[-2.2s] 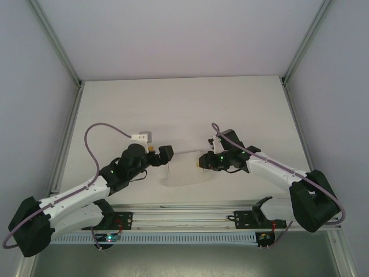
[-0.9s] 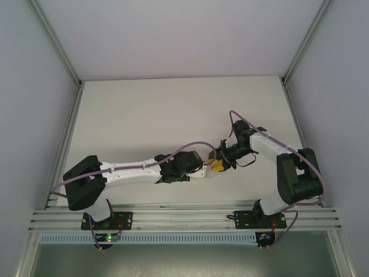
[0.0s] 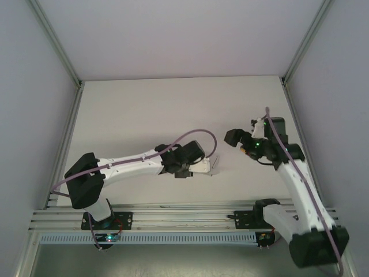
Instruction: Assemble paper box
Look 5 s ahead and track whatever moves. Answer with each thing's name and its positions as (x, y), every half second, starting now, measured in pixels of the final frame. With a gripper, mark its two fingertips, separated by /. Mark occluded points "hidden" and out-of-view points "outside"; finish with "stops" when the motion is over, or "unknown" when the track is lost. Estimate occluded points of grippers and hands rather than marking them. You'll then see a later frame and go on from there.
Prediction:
white paper box: (198, 164) (188, 159) (186, 165) stops
robot's left gripper: (190, 162)/(190, 171) (182, 162)/(184, 169) (179, 164)/(181, 171) (179, 164)/(182, 172) (178, 164)/(181, 172) (180, 163)/(184, 171) (181, 161)/(185, 169) (182, 160)/(186, 168) (187, 147)/(196, 161) (161, 136)/(178, 150) (161, 153)/(170, 158)
robot's right gripper: (225, 137)/(239, 146) (209, 147)/(221, 136) (201, 156)/(210, 144) (204, 156)/(209, 150) (203, 156)/(203, 156) stops

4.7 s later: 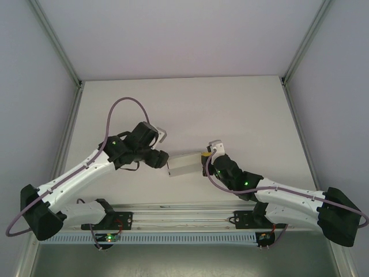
white paper box: (185, 164) (186, 164) (187, 164) (187, 164) (186, 163) (186, 161) (187, 160) (190, 160) stops
robot's left gripper: (152, 151)/(165, 158) (164, 154)/(171, 157) (163, 154)/(174, 159) (163, 160)/(170, 164) (168, 160)/(168, 160) (168, 157)/(168, 157) (170, 159)/(170, 159) (173, 156)/(174, 156) (176, 157)/(177, 157) (177, 157)/(177, 157) (175, 161)/(181, 162)
robot's right gripper: (202, 154)/(203, 153) (204, 154)/(204, 154) (204, 153)/(204, 153) (204, 154)/(204, 153) (204, 154)/(204, 153) (202, 155)/(202, 154) (204, 155)/(204, 155) (199, 161)/(208, 157) (204, 143)/(224, 142) (207, 145)/(225, 148) (208, 149)/(225, 152)

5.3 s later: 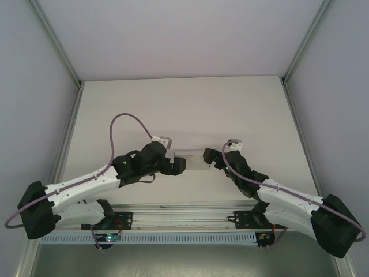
robot's left gripper: (165, 160)/(184, 163) (161, 155)/(178, 151) (172, 158)/(179, 155) (176, 156)/(178, 155) (180, 153)/(181, 153) (180, 151)/(181, 151) (180, 150)/(181, 150) (174, 151)/(183, 151) (168, 149)/(187, 151) (160, 144)/(180, 146) (138, 152)/(158, 152)
robot's right gripper: (207, 149)/(224, 153) (207, 149)/(224, 153) (207, 150)/(224, 154) (207, 151)/(215, 152) (210, 150)/(214, 150) (210, 146)/(213, 146) (210, 146)/(212, 146) (208, 148)/(217, 148) (205, 147)/(219, 147) (204, 145)/(223, 144) (187, 157)/(196, 136)

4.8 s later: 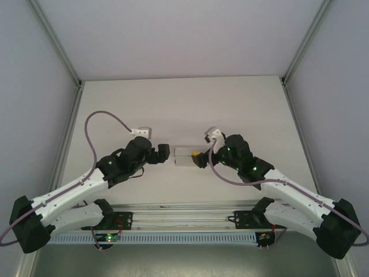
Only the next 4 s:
white paper box: (192, 156) (192, 156) (192, 152) (191, 147) (191, 145) stops
robot's left gripper: (145, 147)/(166, 147) (134, 158)/(154, 156) (133, 158)/(154, 157) (134, 158)/(154, 157) (134, 158)/(154, 157) (135, 159)/(155, 158) (134, 152)/(155, 151) (96, 143)/(117, 137) (107, 136)/(127, 135)
robot's right gripper: (192, 151)/(208, 137) (187, 159)/(190, 138) (193, 157)/(194, 148) (192, 141)/(193, 133) (192, 148)/(192, 136) (189, 156)/(192, 136) (220, 120)/(243, 113) (243, 136)/(264, 137) (240, 125)/(260, 125)

